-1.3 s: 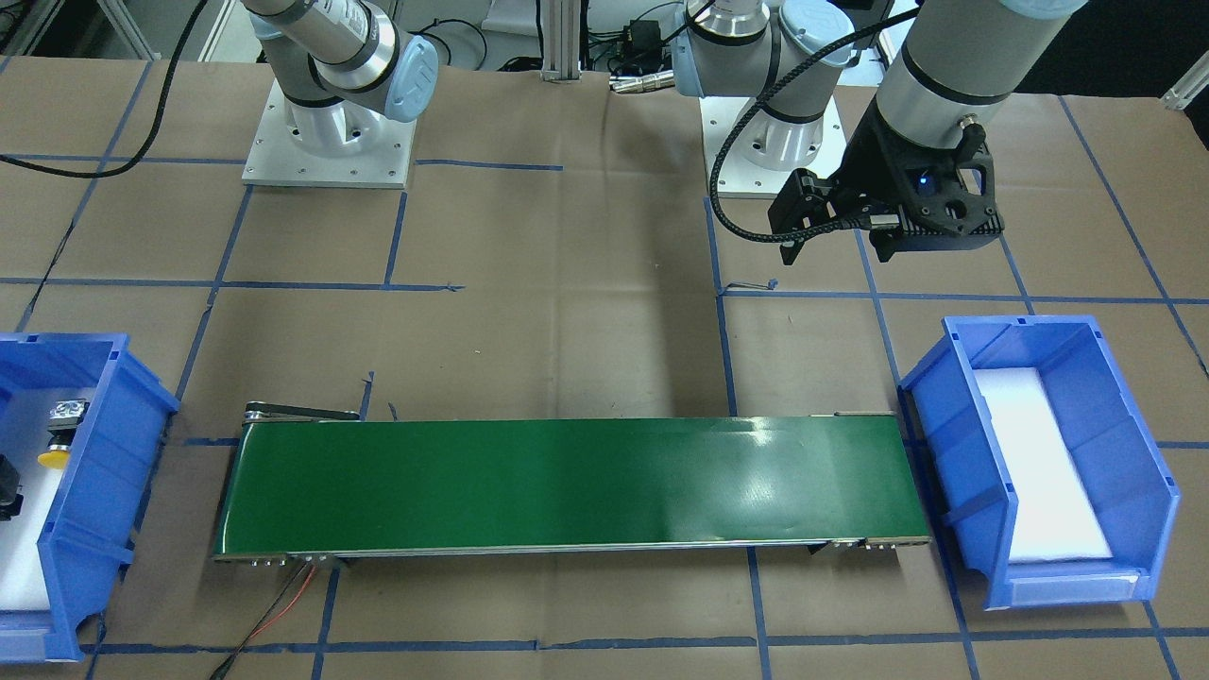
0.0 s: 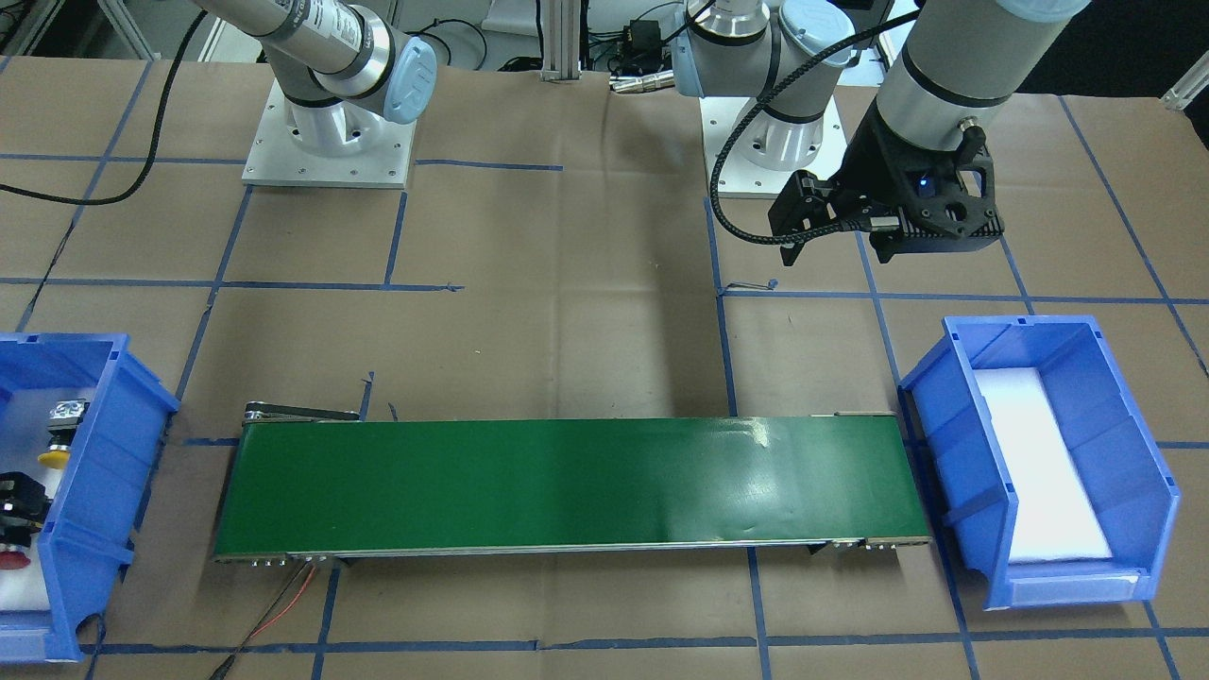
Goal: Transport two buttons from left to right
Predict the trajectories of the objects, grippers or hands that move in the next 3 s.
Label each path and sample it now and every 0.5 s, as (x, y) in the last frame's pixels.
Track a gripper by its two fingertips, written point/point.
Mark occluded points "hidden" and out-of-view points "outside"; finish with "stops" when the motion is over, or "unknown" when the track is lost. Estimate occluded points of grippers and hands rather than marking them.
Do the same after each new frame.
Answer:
robot's right gripper: (43, 517)/(1, 522) (52, 519)/outside (14, 500)/outside outside (99, 362)/outside (283, 263)/(184, 265) (353, 225)/(257, 227)

